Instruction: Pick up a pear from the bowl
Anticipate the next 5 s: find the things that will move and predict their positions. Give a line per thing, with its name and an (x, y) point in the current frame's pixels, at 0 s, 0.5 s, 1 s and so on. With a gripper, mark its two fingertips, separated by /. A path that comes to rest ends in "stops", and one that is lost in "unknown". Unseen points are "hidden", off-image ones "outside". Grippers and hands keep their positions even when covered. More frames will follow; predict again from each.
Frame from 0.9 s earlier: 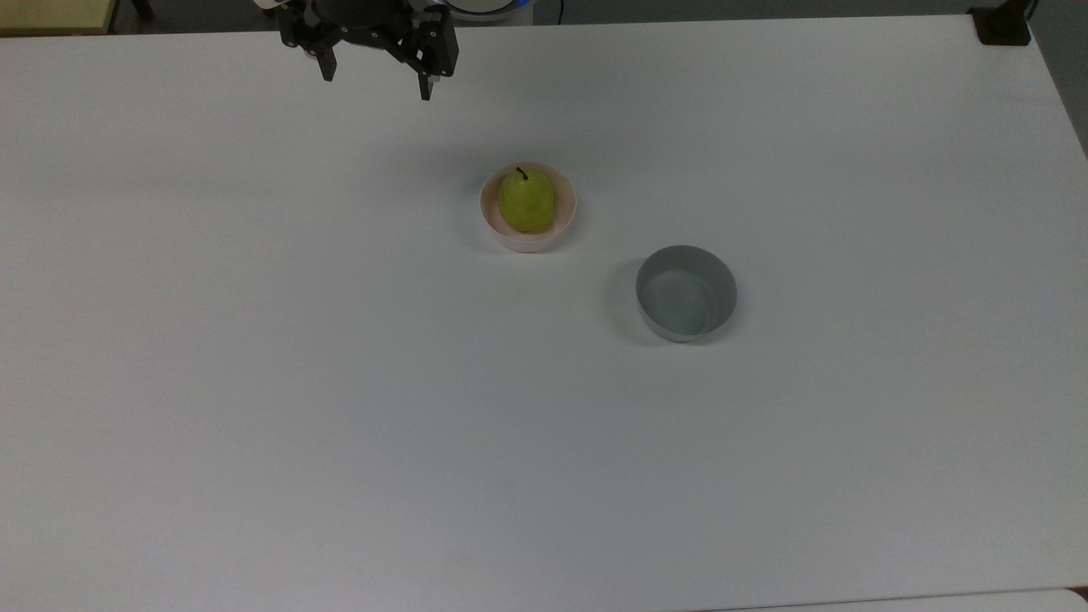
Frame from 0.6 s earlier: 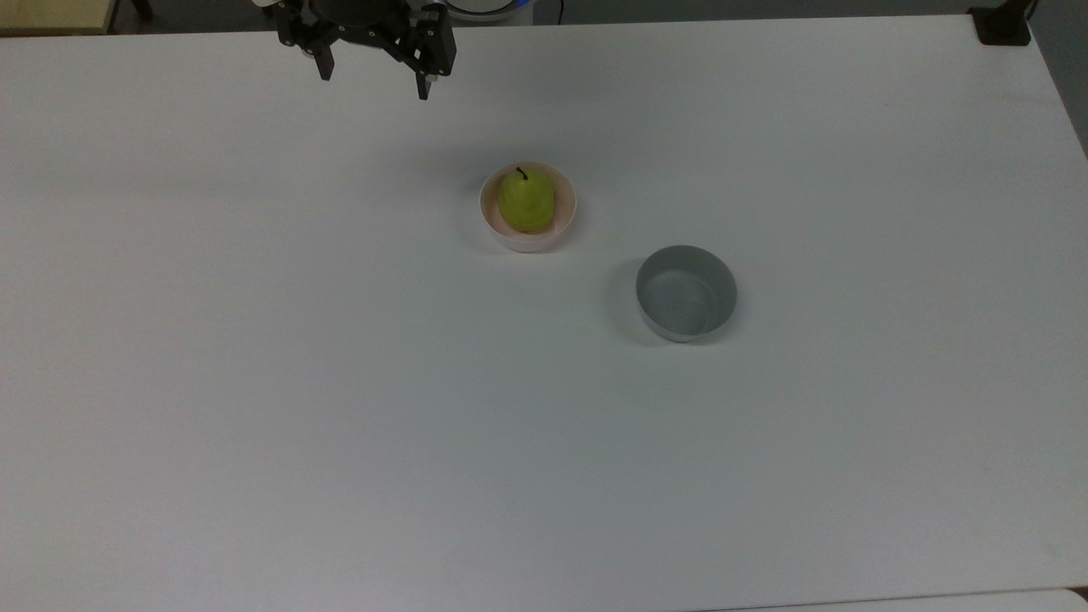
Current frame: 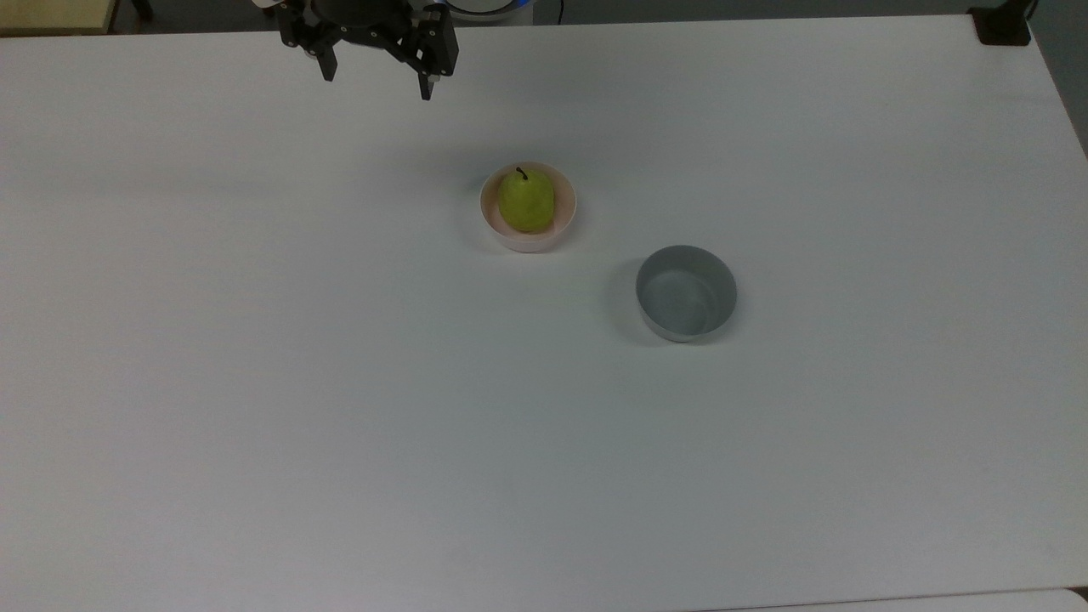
gripper: (337, 77)/(424, 93) (337, 77)/(423, 93) (347, 79)/(434, 93) (426, 88)/(514, 90) (480, 111)/(564, 103) (481, 145)/(557, 133) (488, 173)/(556, 158) (507, 198)/(567, 184) (505, 211)/(559, 197) (507, 211)/(555, 199) (504, 181)/(556, 169)

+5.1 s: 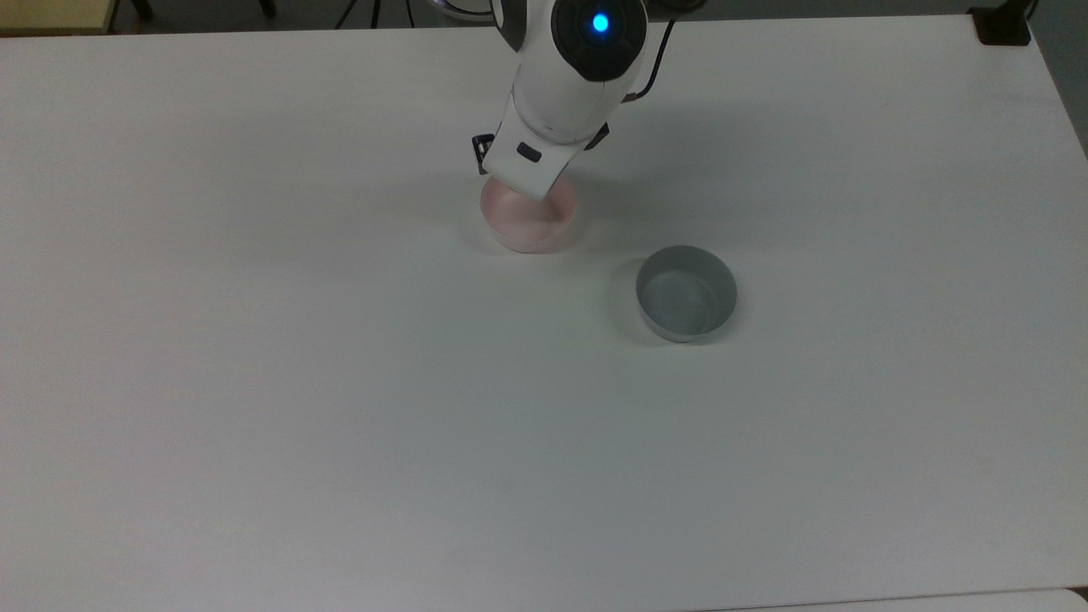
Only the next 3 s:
green pear: hidden (468, 156) (365, 163) (379, 203) (388, 226) stops
gripper: (503, 174)/(555, 162) (463, 162)/(518, 152) (337, 166)/(394, 161) (353, 212)/(405, 206) (359, 233)/(415, 228) (345, 230)/(418, 225) (322, 136)/(407, 146)

